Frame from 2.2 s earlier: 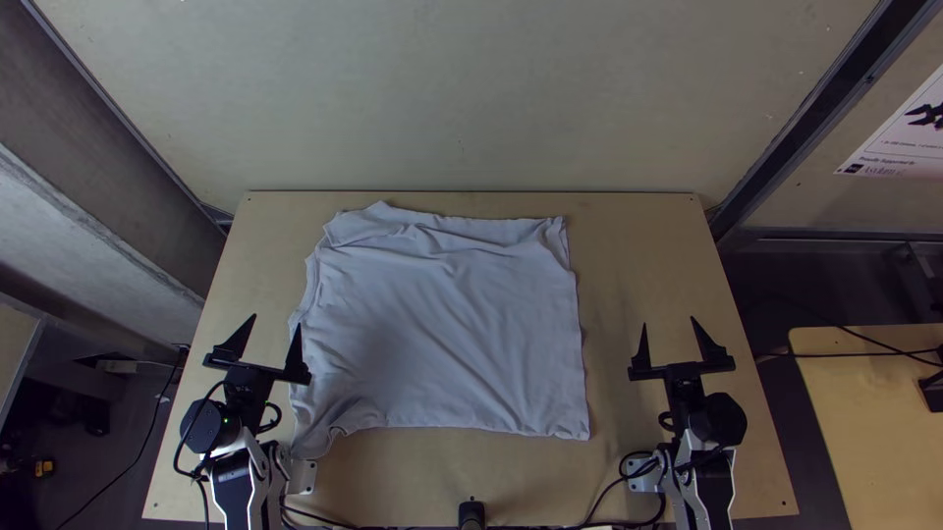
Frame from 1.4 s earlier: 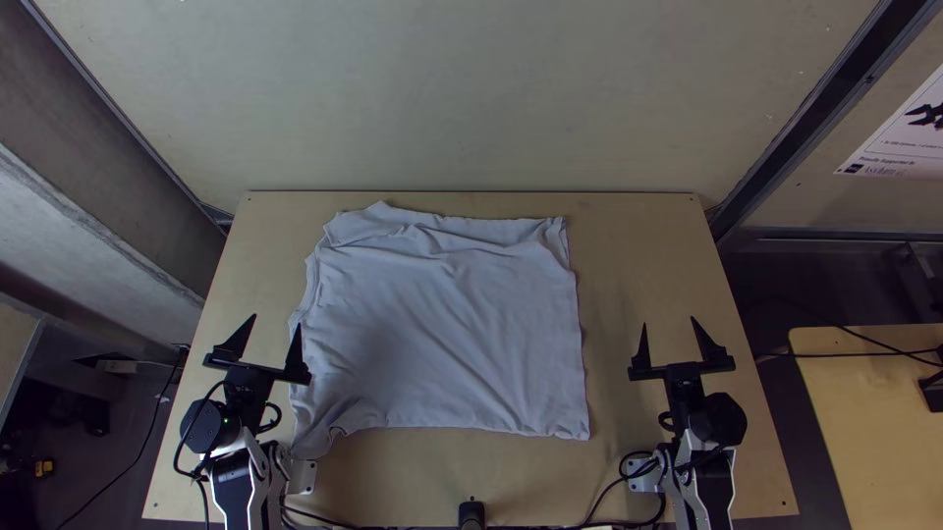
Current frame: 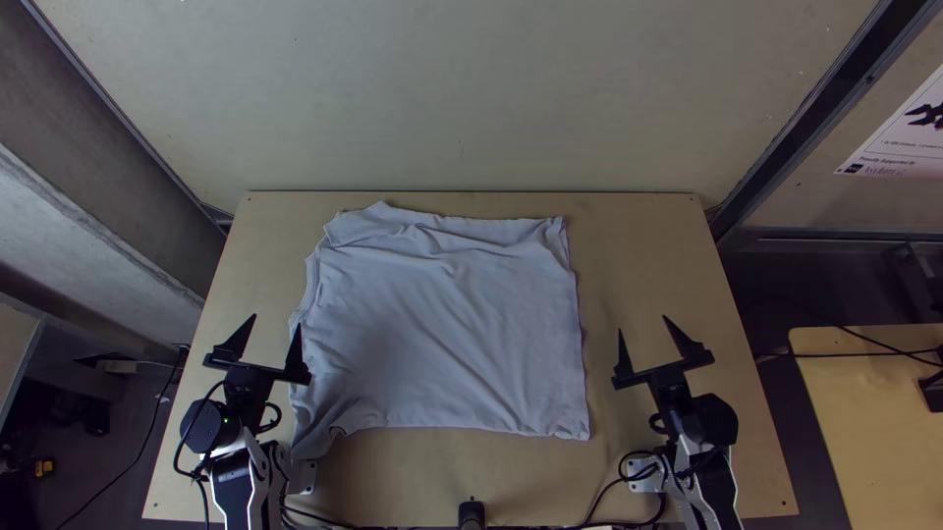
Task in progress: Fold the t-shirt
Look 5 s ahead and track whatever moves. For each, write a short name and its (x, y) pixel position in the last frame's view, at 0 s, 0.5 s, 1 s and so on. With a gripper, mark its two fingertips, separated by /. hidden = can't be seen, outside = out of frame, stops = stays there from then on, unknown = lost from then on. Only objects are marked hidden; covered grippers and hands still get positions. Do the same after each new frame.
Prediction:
robot's left gripper: (257, 314)/(306, 325) (258, 314)/(306, 325) (262, 314)/(310, 325) (258, 311)/(307, 323) (256, 274)/(304, 293) (282, 244)/(319, 264) (282, 227)/(316, 241) (297, 233)/(328, 245) (302, 238)/(332, 249) stops
robot's right gripper: (618, 329)/(665, 314) (626, 328)/(673, 313) (647, 320)/(697, 311) (647, 321)/(697, 312) (655, 309)/(707, 289) (638, 283)/(681, 259) (607, 256)/(644, 237) (569, 242)/(603, 229) (546, 230)/(577, 217) (536, 227)/(566, 213) (540, 239)/(569, 226)

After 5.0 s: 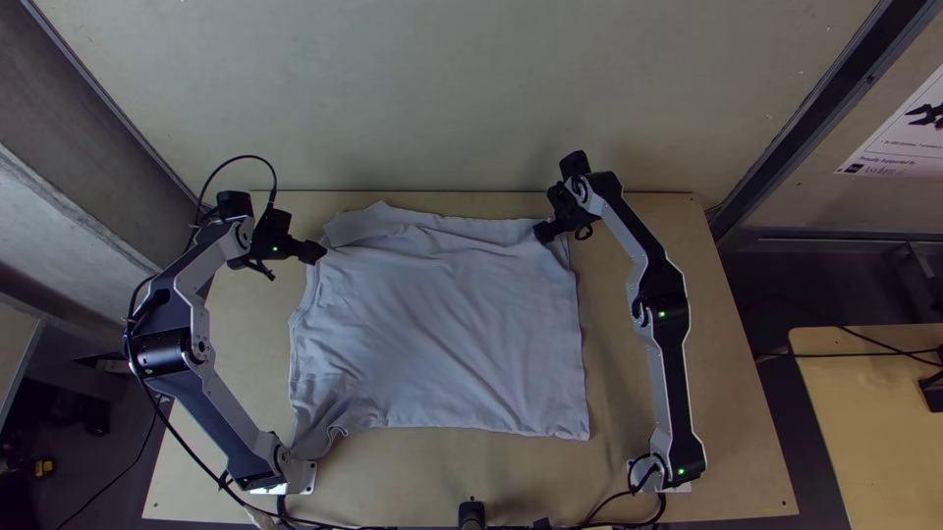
light grey t-shirt: (436, 330) (436, 330) (436, 330) (436, 330) (436, 330) (436, 330) (435, 328) (434, 327) (433, 328) (433, 341) (434, 352)
robot's left gripper: (297, 243)/(326, 252) (301, 248)/(329, 257) (304, 246)/(332, 255) (309, 248)/(337, 256) (315, 236)/(343, 242) (321, 236)/(348, 243) (319, 231)/(347, 236) (314, 225)/(343, 230) (303, 221)/(334, 229) (290, 250)/(322, 260) (300, 296)/(330, 309)
robot's right gripper: (540, 239)/(569, 226) (540, 235)/(569, 221) (540, 235)/(567, 219) (539, 231)/(566, 214) (538, 230)/(565, 214) (536, 232)/(562, 214) (534, 233)/(559, 214) (529, 215)/(556, 193) (528, 227)/(556, 203) (528, 259)/(554, 230) (545, 322)/(569, 293)

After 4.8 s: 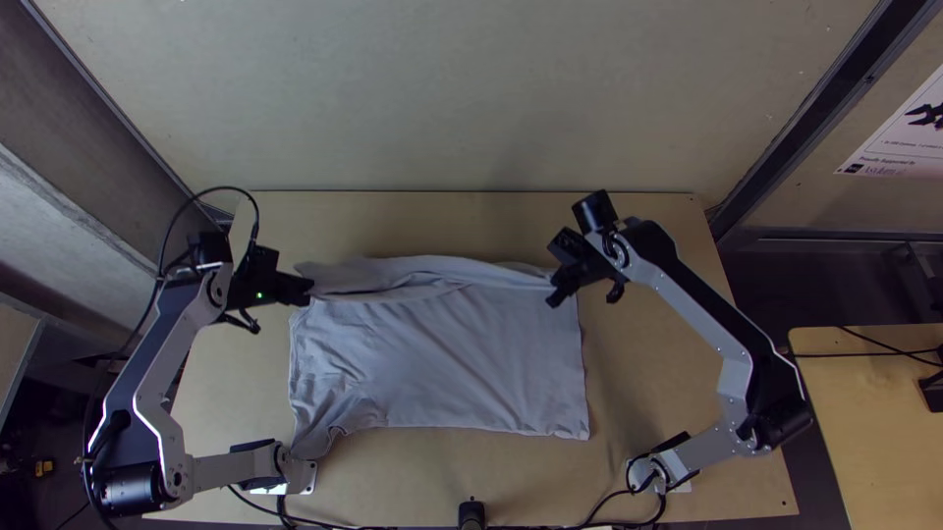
robot's left gripper: (295, 277)/(326, 289) (289, 304)/(321, 317) (297, 321)/(326, 335) (293, 329)/(323, 342) (295, 347)/(316, 375) (322, 371)/(326, 413) (329, 388)/(331, 431) (331, 401)/(333, 446) (333, 407)/(335, 451) (334, 404)/(337, 448) (337, 399)/(340, 443)
robot's right gripper: (538, 296)/(563, 267) (562, 332)/(586, 306) (561, 341)/(583, 315) (562, 342)/(587, 317) (567, 382)/(587, 349) (573, 423)/(585, 385) (577, 445)/(586, 404) (578, 446)/(587, 406) (575, 448)/(585, 409) (570, 447)/(581, 409) (566, 444)/(577, 405)

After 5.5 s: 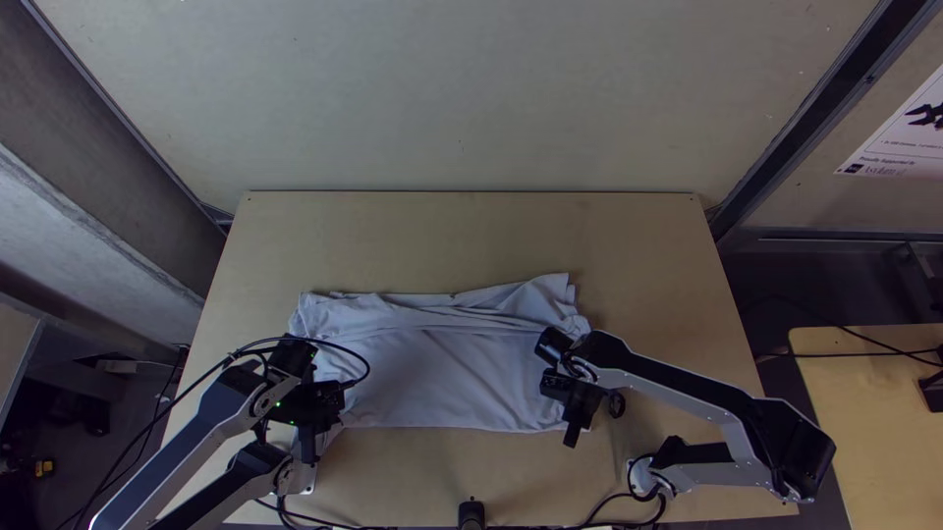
light grey t-shirt: (436, 362) (439, 355) (436, 344) (435, 336) (436, 329) stops
robot's left gripper: (336, 398)/(339, 442) (336, 368)/(341, 413) (335, 339)/(337, 383) (341, 313)/(340, 355) (345, 288)/(343, 327) (350, 291)/(350, 291) (351, 292)/(351, 292) (351, 281)/(351, 317) (339, 274)/(345, 309) (307, 285)/(323, 313) (272, 315)/(289, 319)
robot's right gripper: (566, 442)/(578, 404) (568, 436)/(581, 398) (558, 398)/(573, 362) (556, 372)/(574, 340) (557, 351)/(577, 322) (558, 336)/(580, 310) (558, 327)/(580, 303) (556, 319)/(579, 296) (556, 315)/(582, 294) (559, 301)/(587, 278) (558, 303)/(587, 278)

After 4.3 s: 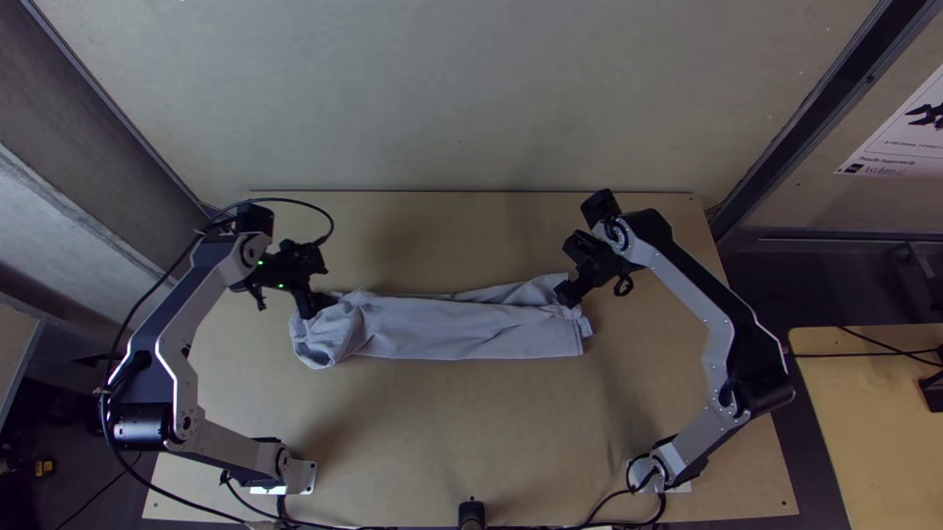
light grey t-shirt: (439, 324) (439, 324) (439, 324) (439, 324) (439, 324) (440, 324) (429, 325) (409, 327) (389, 328) (368, 331) (383, 326)
robot's left gripper: (323, 271)/(335, 306) (278, 304)/(298, 317) (273, 325)/(289, 325) (282, 332)/(297, 333) (287, 334)/(302, 332) (313, 328)/(328, 326) (334, 327)/(349, 326) (330, 330)/(347, 327) (273, 333)/(289, 327) (244, 337)/(261, 332) (302, 313)/(322, 312)

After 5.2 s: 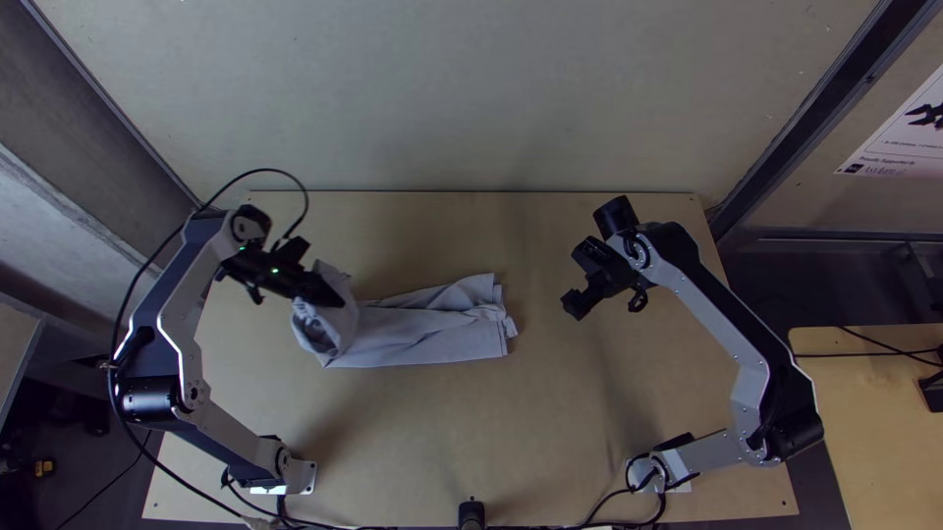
light grey t-shirt: (395, 322) (420, 322) (466, 319) (477, 319) (510, 324) stops
robot's left gripper: (332, 308)/(353, 305) (379, 308)/(402, 306) (424, 297)/(448, 301) (442, 298)/(467, 305) (489, 300)/(515, 310) (516, 318)/(542, 330) (490, 283)/(517, 289) (414, 239)/(446, 250) (325, 222)/(365, 241) (269, 257)/(313, 274) (264, 280)/(308, 298)
robot's right gripper: (563, 310)/(592, 285) (576, 313)/(607, 288) (580, 313)/(612, 289) (587, 312)/(619, 289) (603, 310)/(639, 288) (613, 312)/(651, 291) (613, 312)/(651, 291) (625, 293)/(668, 274) (644, 290)/(694, 277) (650, 290)/(701, 281) (645, 310)/(697, 303)

